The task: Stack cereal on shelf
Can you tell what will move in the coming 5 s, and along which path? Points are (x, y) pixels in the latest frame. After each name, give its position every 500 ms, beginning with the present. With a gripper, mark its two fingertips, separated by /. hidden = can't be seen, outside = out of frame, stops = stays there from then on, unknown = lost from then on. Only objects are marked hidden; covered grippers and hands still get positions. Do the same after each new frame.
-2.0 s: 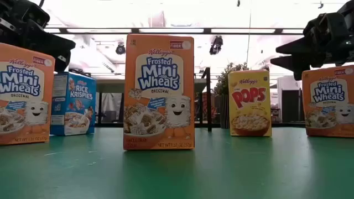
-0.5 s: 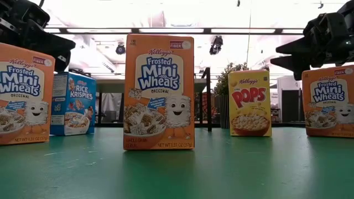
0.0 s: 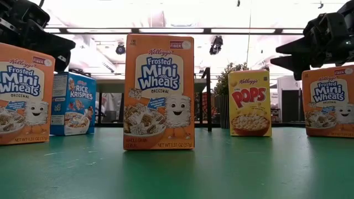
robot's left gripper: (72, 45)/(72, 45) (72, 45)/(72, 45) (72, 45)/(72, 45) (72, 11)/(72, 11) outside outside outside (86, 32)/(86, 32) (81, 34)/(81, 34) (132, 25)/(133, 24) (164, 44)/(165, 38)
robot's right gripper: (275, 61)/(270, 70) (275, 61)/(270, 70) (275, 61)/(270, 70) (275, 60)/(270, 70) (269, 48)/(267, 62) (275, 14)/(269, 29) (271, 27)/(271, 39) (274, 37)/(280, 45) (284, 3)/(285, 15) (283, 3)/(283, 14) (277, 11)/(278, 21)

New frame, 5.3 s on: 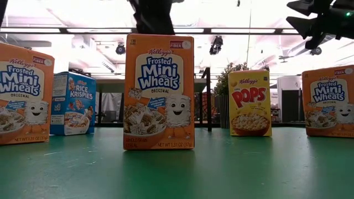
yellow Corn Pops cereal box: hidden hidden hidden hidden (182, 56) (165, 40) hidden hidden (119, 66) (116, 67) (115, 66)
robot's left gripper: (174, 54)/(176, 47) (174, 72)/(178, 67) (170, 81)/(174, 78) (171, 80)/(173, 79) (182, 46)/(180, 41) (160, 19)/(155, 16) (148, 40)/(145, 40) (128, 54)/(125, 53) (122, 57)/(120, 56) (120, 58)/(118, 57) (120, 58)/(117, 58)

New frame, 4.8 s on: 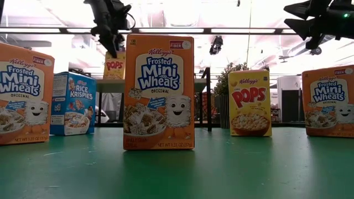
robot's left gripper: (119, 58)/(116, 58) (119, 58)/(116, 58) (119, 59)/(115, 58) (119, 59)/(115, 58) (120, 54)/(116, 53) (128, 29)/(129, 26) outside outside outside outside outside
robot's right gripper: (273, 18)/(274, 27) (273, 18)/(274, 27) (273, 17)/(274, 27) (273, 17)/(274, 27) (273, 17)/(275, 27) (274, 17)/(275, 26) (271, 17)/(272, 27) (244, 21)/(246, 31) (240, 44)/(244, 49) (250, 58)/(250, 62) (248, 70)/(248, 73)

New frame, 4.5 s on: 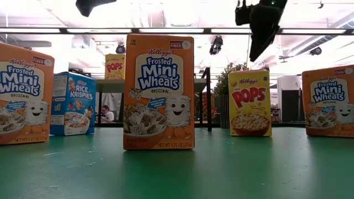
blue Rice Krispies cereal box: hidden hidden hidden hidden hidden (230, 52) (210, 45) hidden hidden hidden hidden
robot's right gripper: (250, 58)/(250, 62) (248, 70)/(248, 73) (253, 89)/(250, 88) (249, 89)/(248, 89) (247, 75)/(247, 76) (231, 30)/(232, 33) (200, 31)/(201, 34) (169, 39)/(170, 41) (163, 50)/(166, 52) (165, 32)/(169, 36) (181, 45)/(181, 45)

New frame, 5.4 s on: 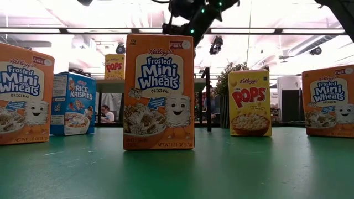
robot's right gripper: (169, 73)/(169, 73) (164, 78)/(164, 78) (161, 73)/(161, 73) (163, 73)/(163, 73) (167, 72)/(167, 72) (181, 76)/(181, 76) (175, 74)/(175, 74) (169, 76)/(169, 76) (166, 76)/(166, 76) (157, 73)/(157, 73) (157, 74)/(157, 74)

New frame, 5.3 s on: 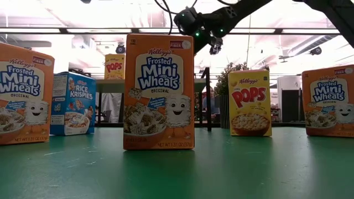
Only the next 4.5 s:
robot's right gripper: (159, 74)/(159, 74) (160, 75)/(160, 75) (152, 74)/(152, 74) (152, 75)/(152, 75) (153, 77)/(153, 77) (169, 74)/(169, 74) (170, 76)/(170, 76) (166, 72)/(166, 72) stops

